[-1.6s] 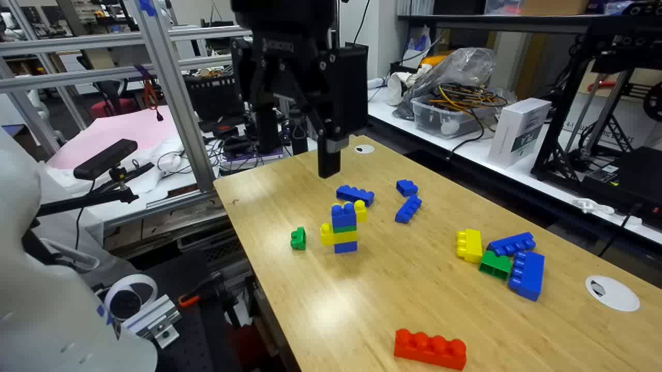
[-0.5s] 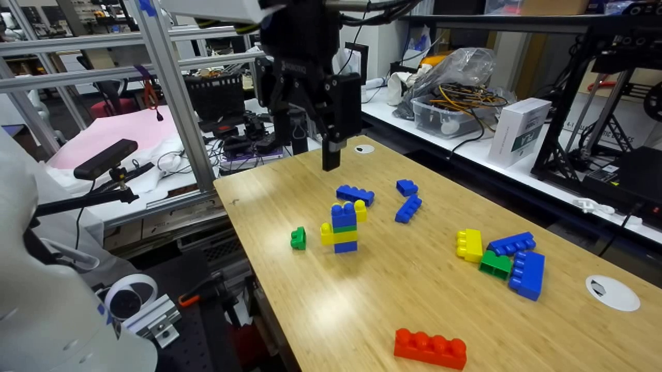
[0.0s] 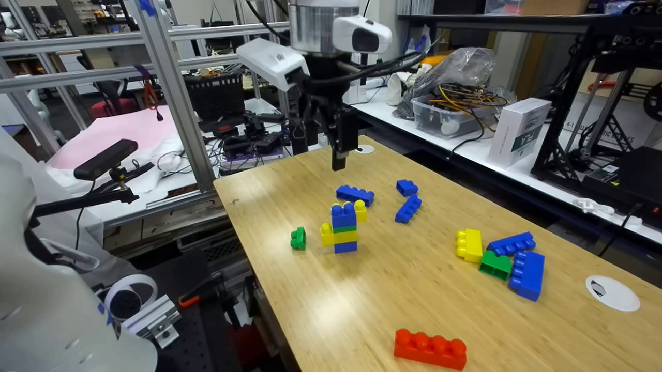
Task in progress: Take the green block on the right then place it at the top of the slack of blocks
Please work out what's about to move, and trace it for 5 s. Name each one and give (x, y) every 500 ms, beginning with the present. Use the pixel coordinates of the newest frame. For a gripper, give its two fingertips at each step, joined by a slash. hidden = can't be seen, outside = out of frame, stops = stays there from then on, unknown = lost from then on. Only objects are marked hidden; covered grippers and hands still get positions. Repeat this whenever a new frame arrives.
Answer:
gripper: (340, 168)/(314, 146) (321, 191)/(308, 171) (307, 202)/(294, 184) (304, 204)/(292, 186) (298, 215)/(289, 199) (301, 222)/(296, 206) (301, 223)/(299, 204) (296, 230)/(293, 210) (288, 241)/(285, 221) (294, 244)/(292, 223) (298, 242)/(296, 221)

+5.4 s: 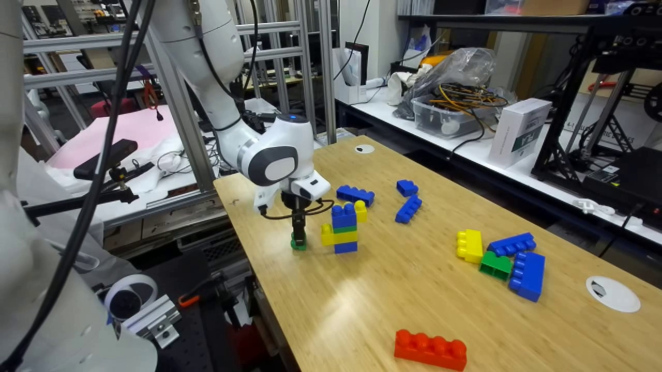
small green block: (298, 239) (298, 239) (298, 239) (298, 232) (290, 201) (288, 160) (316, 136) (334, 137) (342, 151) (347, 161) (349, 172)
gripper: (301, 243)/(299, 223) (300, 245)/(298, 225) (296, 245)/(296, 228) (294, 245)/(294, 231) (298, 206)/(294, 194) (280, 154)/(270, 150) (329, 124)/(310, 126) (346, 137)/(322, 139) (357, 149)/(332, 154) (361, 158)/(336, 164) (361, 169)/(337, 174)

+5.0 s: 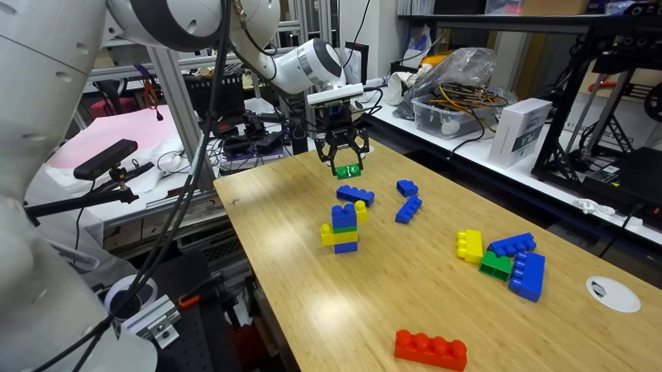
small green block: (349, 172) (349, 172) (349, 172) (344, 170) (337, 168) (335, 174) (336, 180) (339, 185) (341, 190) stops
gripper: (361, 169)/(337, 174) (361, 169)/(337, 175) (361, 169)/(337, 175) (359, 166)/(335, 172) (349, 166)/(327, 171) (346, 171)/(323, 175) (346, 177)/(322, 181) (348, 182)/(324, 186) (353, 188)/(330, 193) stops

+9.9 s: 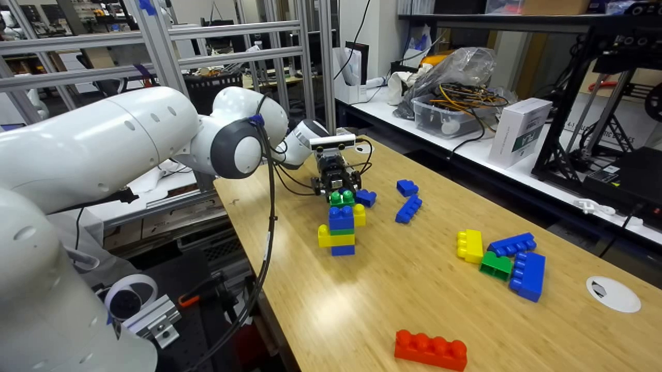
small green block: (341, 199) (337, 202) (333, 204) (328, 207) (323, 211) (319, 213) (317, 213) (319, 212) stops
multicolored stack of blocks: (341, 229) (337, 232) (333, 234) (328, 235) (322, 236) stops
gripper: (354, 196)/(331, 200) (352, 197)/(329, 201) (346, 202)/(322, 205) (345, 203)/(321, 206) (337, 209)/(313, 210) (329, 214)/(306, 212) (329, 214)/(306, 213) (334, 213)/(303, 211) (338, 204)/(307, 204) (350, 167)/(319, 174) (367, 133)/(336, 146)

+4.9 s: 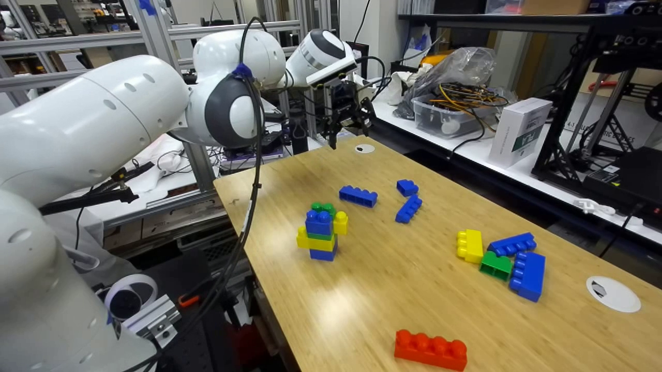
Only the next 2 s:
gripper: (365, 135)/(335, 147) (369, 124)/(339, 138) (371, 109)/(341, 124) (373, 89)/(342, 106) (373, 85)/(342, 103)

